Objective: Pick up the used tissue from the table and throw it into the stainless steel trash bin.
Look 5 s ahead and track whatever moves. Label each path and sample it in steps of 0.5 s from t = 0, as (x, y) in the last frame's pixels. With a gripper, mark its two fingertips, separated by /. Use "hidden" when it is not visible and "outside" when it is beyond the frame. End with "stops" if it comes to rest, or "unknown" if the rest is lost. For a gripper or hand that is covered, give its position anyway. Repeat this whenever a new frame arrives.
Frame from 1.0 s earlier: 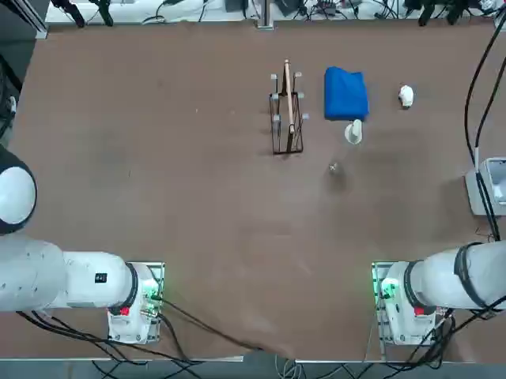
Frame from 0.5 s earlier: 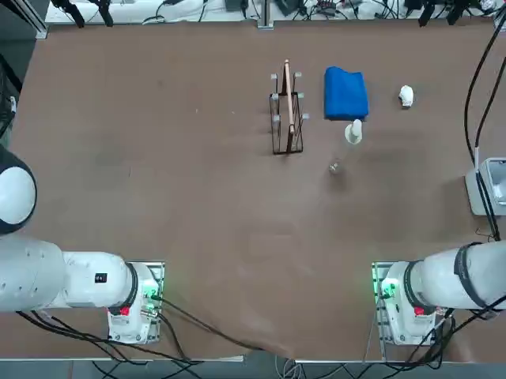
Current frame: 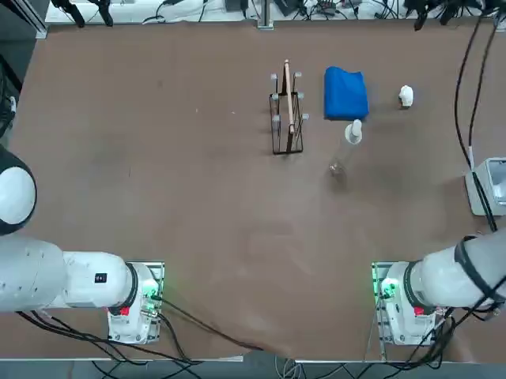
crumpled white tissue: (406, 96) (406, 96) (406, 96) (406, 96) (407, 96) (410, 96) (431, 97) (468, 100) (501, 128) hidden hidden
right gripper: (417, 30)/(443, 24) (405, 57)/(426, 49) (405, 81)/(423, 72) (403, 97)/(421, 88) (400, 100)/(417, 94) (404, 101)/(418, 95) (425, 102)/(438, 96) (461, 104)/(475, 98) outside outside outside

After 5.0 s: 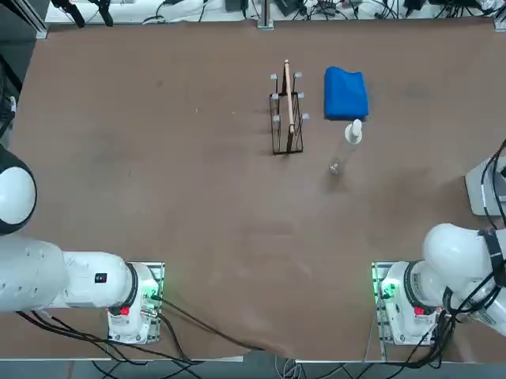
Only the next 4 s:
right gripper: outside outside (490, 121)/(504, 113) (476, 73)/(496, 61) (457, 39)/(479, 27) (439, 31)/(464, 23) (421, 23)/(449, 18) stops

